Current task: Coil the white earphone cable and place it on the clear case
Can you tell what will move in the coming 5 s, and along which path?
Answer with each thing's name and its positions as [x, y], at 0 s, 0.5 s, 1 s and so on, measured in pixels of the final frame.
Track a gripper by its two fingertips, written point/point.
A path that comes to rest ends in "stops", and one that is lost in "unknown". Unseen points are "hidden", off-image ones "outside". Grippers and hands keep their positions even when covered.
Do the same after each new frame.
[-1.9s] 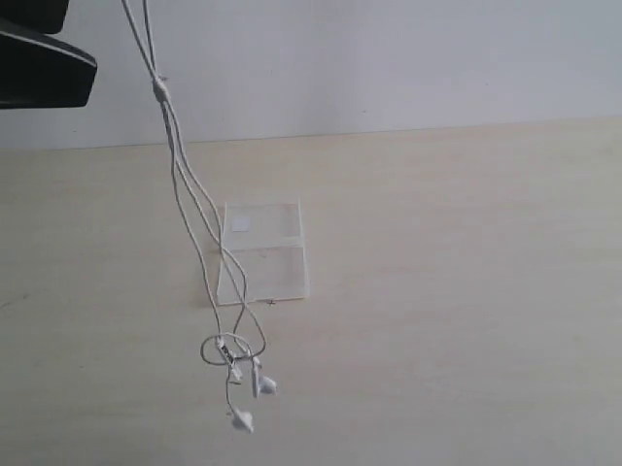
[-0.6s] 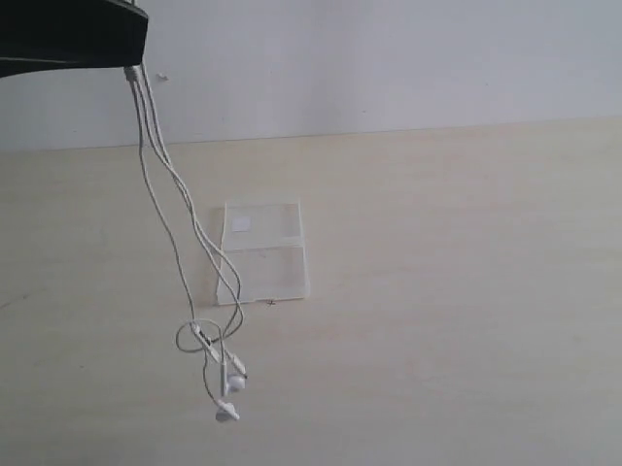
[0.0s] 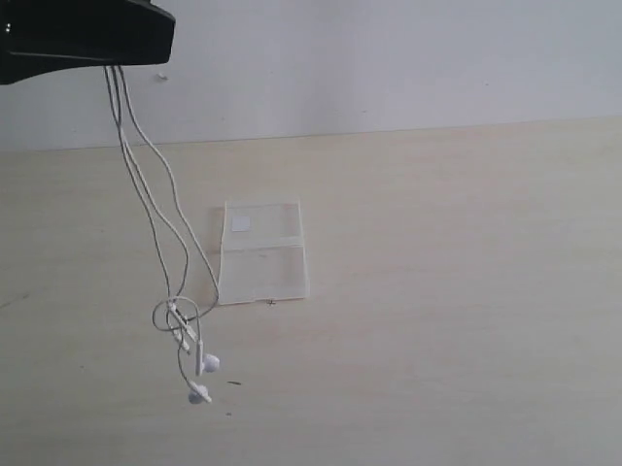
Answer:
white earphone cable: [163, 231] [169, 225] [140, 212] [81, 171] [43, 196] [54, 175] [22, 227] [6, 288] [18, 243] [6, 278] [12, 266]
robot's left gripper: outside/[178, 25] [165, 25]/[169, 30] [144, 16]/[145, 17] outside outside outside outside outside outside outside outside

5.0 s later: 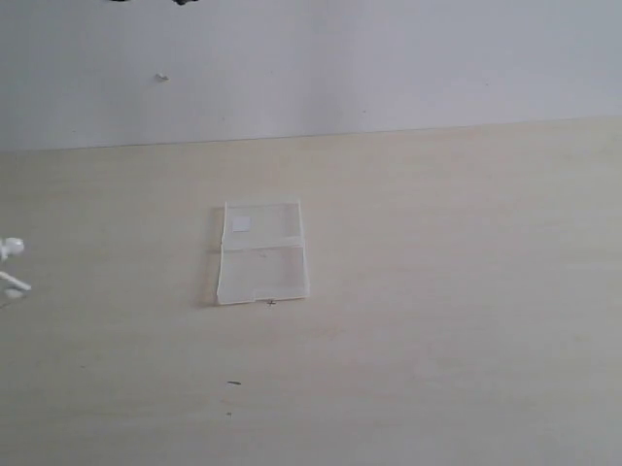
white earphone cable: [12, 266] [19, 252] [7, 250] [27, 235] hidden [34, 216] [40, 216] [18, 252] [24, 243] [21, 245] [7, 264]
robot's right gripper: outside outside/[43, 56] outside/[16, 48] outside outside/[11, 50] outside/[6, 54] outside outside outside outside outside

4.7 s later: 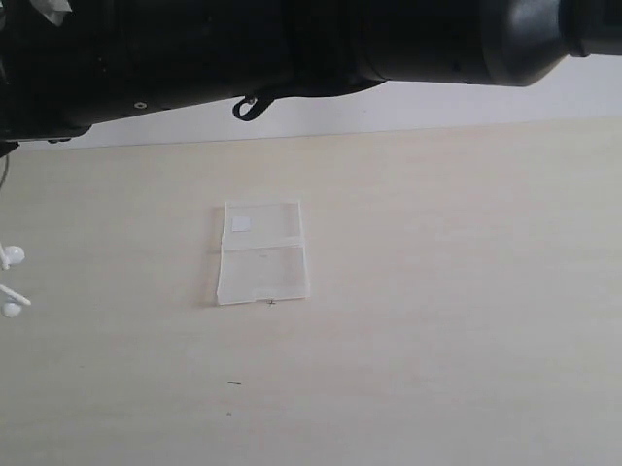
white earphone cable: [10, 260] [5, 266] [6, 271] [14, 271] [16, 262] [18, 246] [20, 251] [20, 244] [20, 241] [20, 235] [21, 219]

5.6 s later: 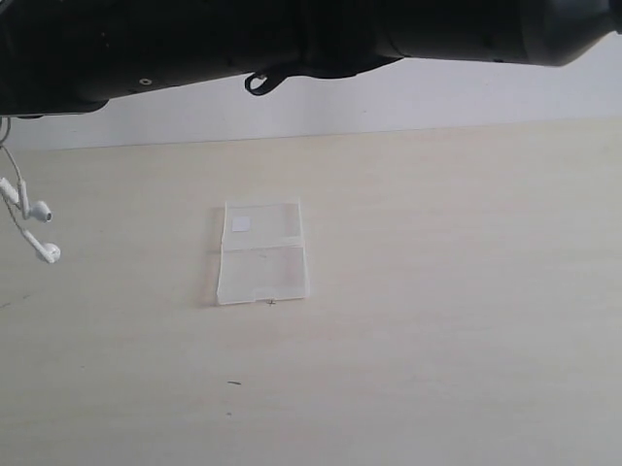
white earphone cable: [22, 199] [27, 204] [45, 200] [109, 152] [178, 176] [222, 188] [234, 196] [219, 207] [216, 219] [216, 211] [198, 200]
robot's right gripper: outside outside outside [115, 118]/[116, 116] [221, 106]/[222, 104] [227, 154]/[227, 152] [235, 159]/[236, 157] [228, 179]/[228, 177] [233, 193]/[234, 191] [227, 190]/[228, 188] [207, 168]/[208, 167]

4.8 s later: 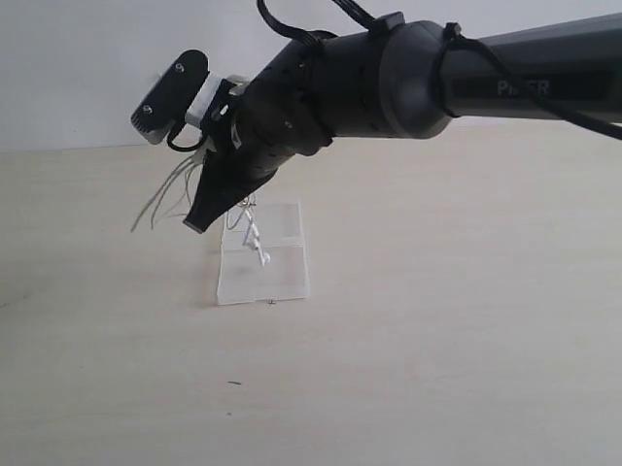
white earphone cable: [204, 202] [189, 196] [173, 196] [191, 200] [204, 208] [235, 236] [248, 236] [258, 244] [263, 251] [266, 255] [266, 256]
robot's right gripper: [221, 178]/[222, 177] [203, 175]/[204, 174] [188, 180]/[189, 179] [206, 188]/[208, 187] [221, 199]/[223, 198] [244, 226]/[245, 225] [261, 224]/[263, 223] [272, 234]/[273, 233] [280, 249]/[287, 244] [267, 255]/[296, 236] [250, 257]/[297, 229]

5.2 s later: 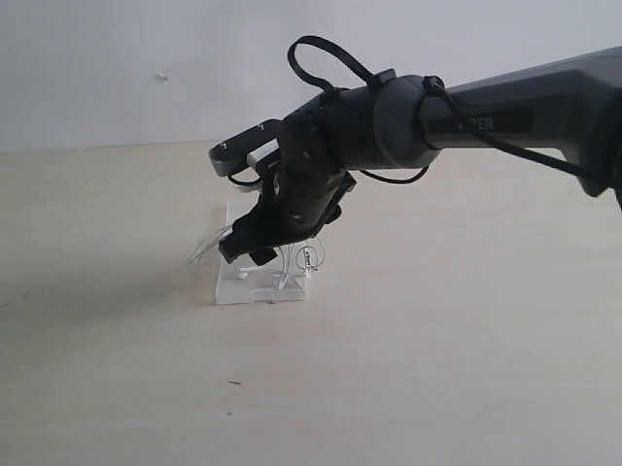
robot's right gripper: [253, 258]/[299, 230] [259, 241]/[305, 210] [278, 239]/[313, 211] [288, 257]/[330, 217] [289, 257]/[329, 215] [283, 248]/[317, 202] [280, 264]/[309, 217] [256, 258]/[290, 215] [258, 257]/[296, 215] [249, 252]/[290, 213] [233, 222]/[274, 195]

